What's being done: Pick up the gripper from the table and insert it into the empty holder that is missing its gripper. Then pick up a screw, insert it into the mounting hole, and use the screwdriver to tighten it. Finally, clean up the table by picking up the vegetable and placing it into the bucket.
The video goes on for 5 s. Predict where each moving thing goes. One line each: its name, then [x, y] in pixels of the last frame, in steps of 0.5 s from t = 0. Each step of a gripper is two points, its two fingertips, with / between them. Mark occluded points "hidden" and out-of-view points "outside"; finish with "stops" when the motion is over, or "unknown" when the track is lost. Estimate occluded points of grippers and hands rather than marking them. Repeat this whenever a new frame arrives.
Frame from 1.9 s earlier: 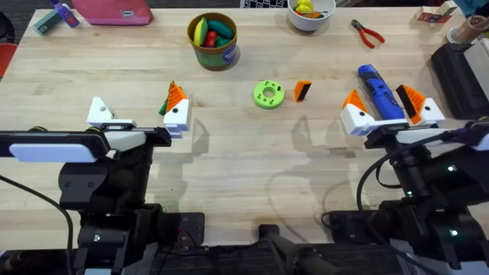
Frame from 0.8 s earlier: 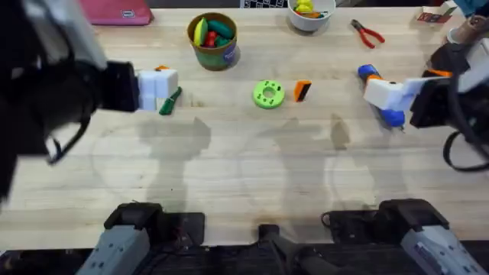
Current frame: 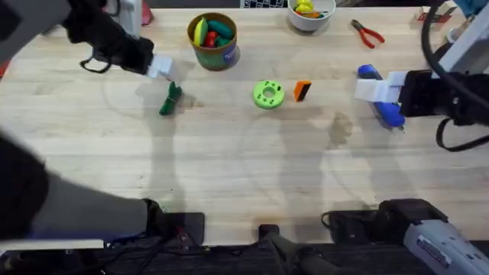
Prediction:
left gripper: [134, 63]/[172, 81] [146, 79]/[174, 96] [139, 71]/[166, 88] [126, 53]/[169, 73] [131, 65]/[182, 77] [134, 55]/[187, 63] [139, 62]/[201, 77] [144, 69]/[214, 92] [152, 77]/[228, 108] [175, 91]/[239, 133] [198, 106]/[251, 158]
right gripper: [364, 90]/[416, 90] [364, 91]/[416, 91] [364, 89]/[416, 89] [365, 84]/[417, 84] [363, 106]/[416, 106] [361, 137]/[416, 137] stops

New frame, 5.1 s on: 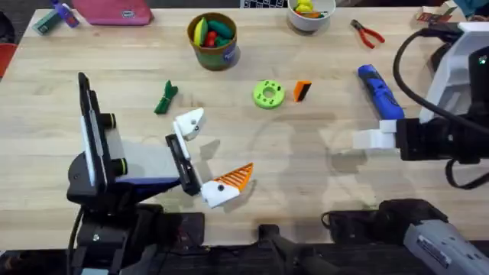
orange gripper finger piece: [302, 90] [302, 90] [302, 90] [302, 90] [302, 90] [302, 90] [302, 90] [301, 82] [300, 69] [282, 84] [259, 107]
right gripper: [361, 141]/[416, 141] [361, 141]/[416, 141] [354, 134]/[404, 132] [333, 94]/[379, 89] [312, 72]/[353, 68] [299, 84]/[335, 81] [297, 87]/[321, 85] [297, 79]/[313, 79] [299, 66]/[309, 68] [284, 81]/[292, 84] [265, 102]/[271, 107]

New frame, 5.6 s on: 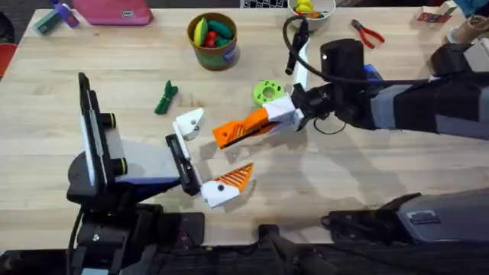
orange gripper finger piece: [232, 134] [223, 124] [222, 125] [220, 130] [216, 132] [212, 132] [215, 128] [221, 128] [222, 126] [220, 128] [216, 127]
right gripper: [242, 128]/[247, 134] [235, 117]/[240, 125] [233, 118]/[239, 126] [232, 122]/[237, 131] [227, 124]/[232, 133] [224, 123]/[229, 132] [229, 119]/[233, 128] [235, 119]/[239, 128] [236, 118]/[240, 128] [233, 120]/[237, 129] [230, 120]/[234, 129]

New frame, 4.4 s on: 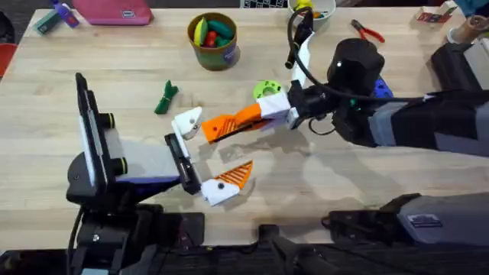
orange gripper finger piece: [221, 128] [216, 128] [216, 127] [212, 125] [206, 124] stops
left gripper: [201, 108]/[252, 160] [201, 108]/[252, 160] [201, 108]/[252, 160] [201, 108]/[252, 160] [201, 107]/[252, 159] [201, 107]/[252, 159] [200, 107]/[251, 159] [200, 107]/[251, 159] [200, 107]/[251, 159] [221, 115]/[252, 160] [230, 118]/[252, 160]
right gripper: [234, 120]/[238, 129] [230, 120]/[234, 129] [229, 119]/[233, 128] [224, 118]/[228, 127] [216, 116]/[221, 126] [212, 115]/[216, 125] [212, 115]/[216, 125] [211, 115]/[216, 125] [211, 115]/[216, 125] [210, 110]/[221, 127] [224, 102]/[242, 116]

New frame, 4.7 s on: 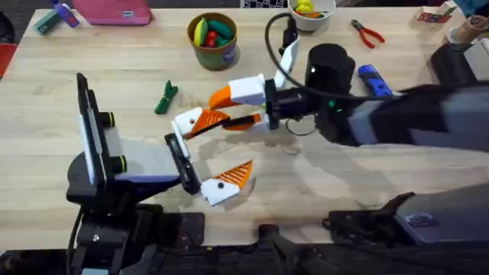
right gripper: [209, 108]/[223, 128] [233, 98]/[254, 108] [257, 89]/[285, 89] [275, 83]/[307, 77] [269, 92]/[294, 88] [266, 88]/[286, 91] [268, 87]/[286, 89] [270, 85]/[286, 87] [269, 86]/[283, 88] [270, 89]/[283, 92] [273, 88]/[280, 91]

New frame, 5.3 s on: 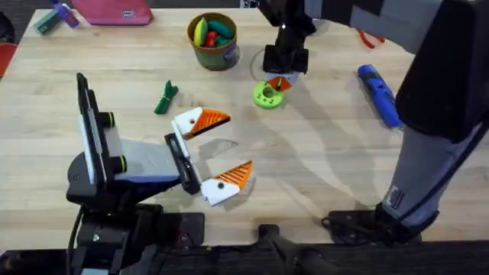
small black screw: [279, 89] [283, 72] [285, 56] hidden hidden hidden hidden hidden hidden hidden hidden
right gripper: [276, 88]/[279, 89] [281, 70]/[284, 71] [284, 54]/[288, 55] [255, 70]/[259, 71] [214, 101]/[218, 102] [206, 109]/[210, 110] [197, 117]/[201, 118] [195, 119]/[199, 120] stops

